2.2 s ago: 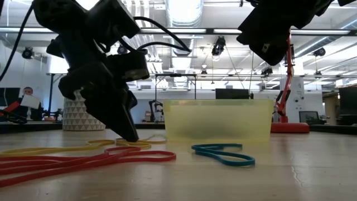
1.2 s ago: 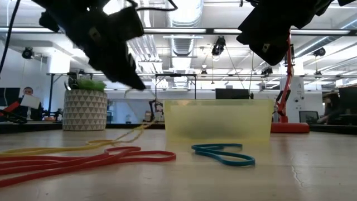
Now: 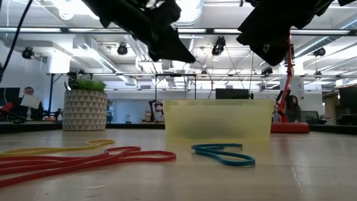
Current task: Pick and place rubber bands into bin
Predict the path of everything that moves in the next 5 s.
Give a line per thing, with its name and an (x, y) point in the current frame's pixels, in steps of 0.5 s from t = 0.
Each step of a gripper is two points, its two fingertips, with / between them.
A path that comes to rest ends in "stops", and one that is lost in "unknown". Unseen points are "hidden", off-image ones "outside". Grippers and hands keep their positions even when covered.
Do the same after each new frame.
yellow rubber band: (196, 82) (199, 94) (198, 95) hidden hidden hidden hidden hidden hidden hidden hidden
robot's left gripper: (193, 60)/(193, 60) (197, 73)/(197, 73) (197, 73)/(197, 73) (196, 74)/(198, 72) (155, 54)/(153, 47) (93, 46)/(89, 36) (80, 54)/(75, 42) (85, 61)/(81, 51) (87, 68)/(83, 57) stops
robot's right gripper: (240, 33)/(238, 41) (244, 31)/(242, 38) (244, 31)/(242, 38) (244, 31)/(242, 38) (247, 31)/(243, 37) (227, 79)/(218, 84) (220, 128)/(210, 128) (221, 135)/(214, 135) (225, 134)/(216, 134) (216, 112)/(207, 115) (222, 138)/(215, 138)

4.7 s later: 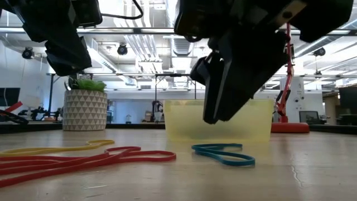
robot's left gripper: (88, 66)/(84, 56) (88, 67)/(84, 57) (88, 67)/(84, 57) (88, 67)/(84, 57) (89, 67)/(84, 57) (87, 69)/(83, 60) (78, 86)/(73, 79) (77, 85)/(72, 77) stops
robot's right gripper: (218, 115)/(208, 119) (220, 139)/(215, 137) (223, 143)/(216, 141) (225, 145)/(218, 143) (213, 111)/(211, 110) (224, 106)/(229, 108) (214, 116)/(230, 123) (209, 140)/(231, 145) (205, 140)/(227, 145) (206, 155)/(226, 158) (244, 161)/(257, 158)

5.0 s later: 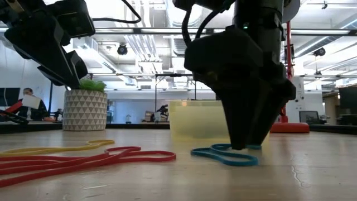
blue rubber band: (227, 154) (244, 154) (248, 154) (242, 141) (231, 119) (220, 97) (216, 125) (213, 147) stops
robot's left gripper: (76, 85)/(70, 77) (76, 85)/(69, 77) (76, 85)/(70, 77) (77, 83)/(71, 75) (97, 50)/(92, 38) (103, 49)/(99, 36) (103, 50)/(99, 37) (103, 53)/(99, 41) (101, 56)/(97, 44) (96, 66)/(92, 56) (95, 70)/(90, 60)
robot's right gripper: (244, 161)/(257, 158) (272, 161)/(278, 155) (273, 160)/(276, 157) (273, 156)/(273, 156) (245, 91)/(245, 91) (223, 29)/(223, 29) (209, 20)/(209, 20) (188, 73)/(188, 73) (205, 111)/(200, 114) (208, 132)/(203, 134) (201, 140)/(199, 139)

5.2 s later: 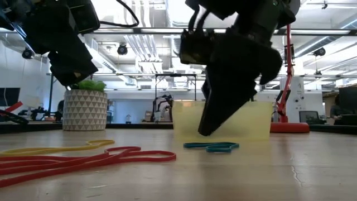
translucent yellow bin: (222, 121) (216, 120) (223, 120) (230, 121) stops
robot's left gripper: (95, 70)/(90, 60) (97, 71)/(93, 61) (98, 71)/(95, 61) (101, 71)/(97, 62) (101, 71)/(97, 62) (100, 71)/(95, 62) (96, 75)/(91, 66) (96, 75)/(91, 67) (96, 75)/(91, 67) (97, 74)/(91, 66) (93, 70)/(86, 60)
robot's right gripper: (205, 143)/(203, 141) (209, 133)/(209, 131) (211, 126)/(207, 129) (212, 102)/(213, 103) (221, 87)/(231, 97) (222, 139)/(238, 143) (232, 141)/(247, 142) (222, 147)/(238, 148) (235, 153)/(246, 152) (240, 156)/(249, 156) (236, 157)/(251, 159)

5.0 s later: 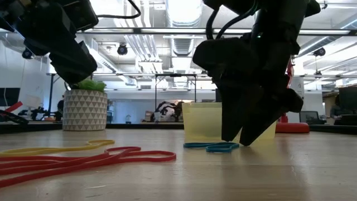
blue rubber band: (213, 147) (213, 147) (213, 147) (220, 143) (298, 154) (314, 153) (322, 147) (278, 97) (213, 44) (205, 66) (206, 97)
robot's left gripper: (93, 70)/(86, 60) (105, 30)/(101, 14) (114, 13)/outside (114, 14)/outside (114, 15)/outside (113, 15)/outside (116, 18)/(112, 2) (117, 18)/(113, 3) (120, 16)/(117, 1) stops
robot's right gripper: (236, 157)/(251, 159) (228, 152)/(244, 155) (214, 151)/(229, 152) (221, 155)/(231, 157) (314, 176)/(300, 175) (340, 177)/(314, 167) (353, 172)/(337, 168) (306, 81)/(306, 81) (222, 22)/(222, 23) (209, 50)/(209, 50) (211, 76)/(211, 76)

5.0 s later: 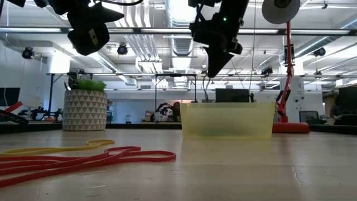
red rubber band: (75, 162) (75, 162) (75, 162) (75, 162) (75, 162) (75, 162) (75, 162) (75, 163) (75, 164) (80, 162) (87, 160)
robot's left gripper: (121, 15)/(118, 0) (121, 16)/(117, 1) (85, 80)/(80, 73) (84, 76)/(72, 70) (104, 121)/(84, 122) (121, 135)/(102, 138) (113, 156)/(92, 160) (107, 175)/(83, 179) (101, 198)/outside (98, 193)/(98, 193) (147, 103)/(147, 103)
robot's right gripper: (211, 76)/(211, 76) (212, 80)/(216, 81) (222, 39)/(223, 44) outside outside outside outside outside outside outside outside

